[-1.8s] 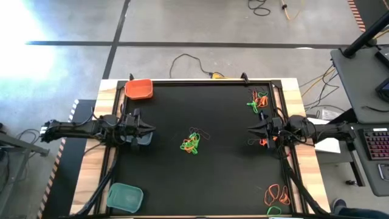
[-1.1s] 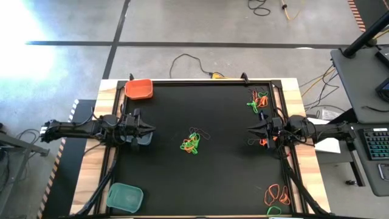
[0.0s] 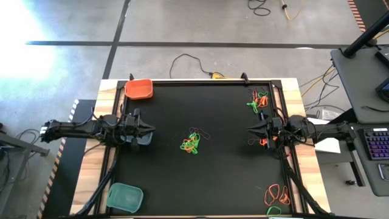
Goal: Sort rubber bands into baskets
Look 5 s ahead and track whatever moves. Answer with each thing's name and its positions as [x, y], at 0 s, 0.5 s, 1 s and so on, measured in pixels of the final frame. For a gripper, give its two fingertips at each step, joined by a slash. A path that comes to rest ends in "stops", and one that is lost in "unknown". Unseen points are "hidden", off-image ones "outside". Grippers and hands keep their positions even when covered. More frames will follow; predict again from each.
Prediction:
left gripper: [156, 128]/[156, 129] [155, 125]/[155, 126] [157, 112]/[157, 113] [176, 119]/[176, 121] [187, 128]/[186, 132] [191, 135]/[188, 145] [186, 138]/[183, 148] [185, 141]/[183, 148] [185, 143]/[184, 146] [181, 143]/[180, 145] [174, 143]/[173, 145]

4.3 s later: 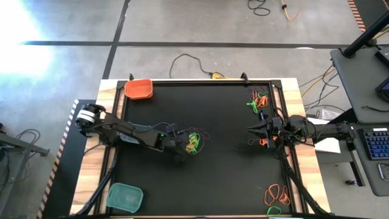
green rubber band: [187, 145] hidden hidden hidden hidden hidden hidden hidden [139, 137] stops
green rubber band: [190, 145] [187, 145] [185, 144] [182, 144] stops
orange rubber band: [188, 146] [184, 146] [181, 146] [178, 146] stops
orange rubber band: [189, 145] [187, 145] [184, 145] [182, 145] stops
left gripper: [184, 144]/[184, 145] [177, 143]/[177, 145] [170, 143]/[170, 144] [152, 139]/[152, 140] [142, 137]/[142, 138] [140, 135]/[139, 138] [139, 133]/[138, 139] [146, 127]/[144, 136] [163, 127]/[161, 136] [173, 136]/[171, 145] [178, 142]/[176, 148]
right gripper: [247, 128]/[247, 130] [247, 128]/[247, 130] [246, 128]/[246, 130] [249, 122]/[249, 124] [246, 127]/[246, 130] [234, 133]/[235, 138] [219, 139]/[221, 146] [211, 146]/[213, 154] [211, 155]/[214, 163] [211, 160]/[214, 167] [209, 160]/[213, 167]

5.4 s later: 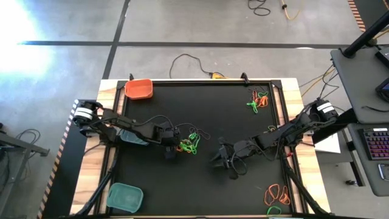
green rubber band: [181, 145] hidden hidden hidden hidden hidden [142, 140] hidden hidden hidden [142, 140]
green rubber band: [187, 146] [187, 146] [186, 146] [186, 146] [186, 146] [186, 146] [186, 146] [186, 146] [186, 146] [184, 144] [180, 134]
left gripper: [177, 144]/[177, 146] [162, 139]/[162, 140] [147, 133]/[147, 134] [141, 135]/[140, 137] [140, 137]/[140, 138] [142, 133]/[140, 141] [161, 128]/[159, 137] [183, 137]/[181, 145] [184, 142]/[183, 146] [182, 141]/[181, 142] [177, 132]/[177, 134]
right gripper: [209, 160]/[213, 167] [209, 157]/[211, 163] [208, 154]/[209, 159] [206, 153]/[207, 158] [206, 153]/[207, 158] [206, 153]/[207, 158] [206, 153]/[207, 158] [208, 153]/[210, 158] stops

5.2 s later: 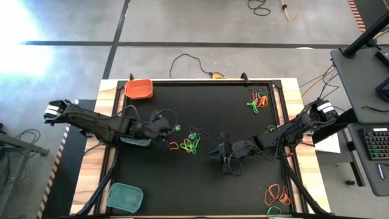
green rubber band: [177, 128] [188, 143] [192, 151] [192, 154] [190, 155] [189, 154] [188, 151] [190, 158] [192, 169] [195, 172] [196, 174]
orange rubber band: hidden [185, 142] [188, 151] [189, 156] [188, 159] [185, 159] [182, 152] [182, 148] stops
left gripper: [175, 128]/[174, 130] [185, 143]/[185, 144] [190, 152]/[189, 153] [189, 156]/[189, 158] [187, 158]/[187, 159] [184, 158]/[183, 159] [182, 153]/[180, 157] [182, 150]/[179, 157] [185, 154]/[181, 161] [193, 164]/[188, 171] [197, 168]/[193, 175]
right gripper: [208, 153]/[210, 158] [205, 152]/[207, 158] [198, 152]/[199, 158] [193, 154]/[194, 159] [190, 155]/[191, 159] [188, 156]/[189, 157] [187, 153]/[188, 154] [189, 158]/[189, 159] [192, 167]/[193, 168] [196, 170]/[196, 171] [200, 170]/[201, 171]

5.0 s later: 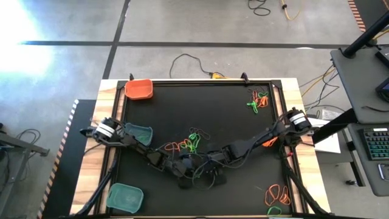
green rubber band: [196, 174] [195, 174] [195, 176] hidden hidden hidden hidden [141, 137] [141, 137] hidden [141, 137]
left gripper: [197, 168]/[193, 175] [195, 170]/[193, 174] [194, 173]/[193, 174] [175, 160]/[174, 161] [155, 148]/[154, 149] [140, 137]/[139, 138] [141, 133]/[140, 136] [143, 129]/[142, 137] [163, 126]/[161, 135] [187, 133]/[185, 142] [191, 133]/[189, 141]
right gripper: [200, 170]/[201, 171] [199, 170]/[200, 171] [199, 170]/[200, 171] [200, 170]/[200, 171] [200, 170]/[200, 171] [200, 170]/[201, 172] [201, 171]/[201, 172] [202, 170]/[203, 171] [209, 166]/[210, 167] [213, 163]/[214, 164] [213, 163]/[214, 164]

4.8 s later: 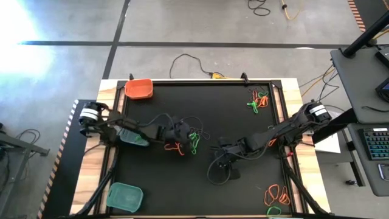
left gripper: [191, 133]/[189, 141] [191, 134]/[189, 142] [191, 136]/[190, 140] [189, 136]/[189, 138] [175, 131]/[175, 132] [145, 131]/[144, 133] [139, 137]/[139, 138] [139, 137]/[138, 140] [138, 133]/[135, 140] stops
right gripper: [213, 163]/[214, 164] [213, 163]/[214, 164] [213, 163]/[214, 164] [213, 163]/[214, 164] [213, 163]/[214, 164] [214, 160]/[215, 161] [218, 148]/[218, 149] [226, 123]/[226, 124] [236, 110]/[236, 112] [244, 104]/[244, 105] [250, 100]/[250, 102]

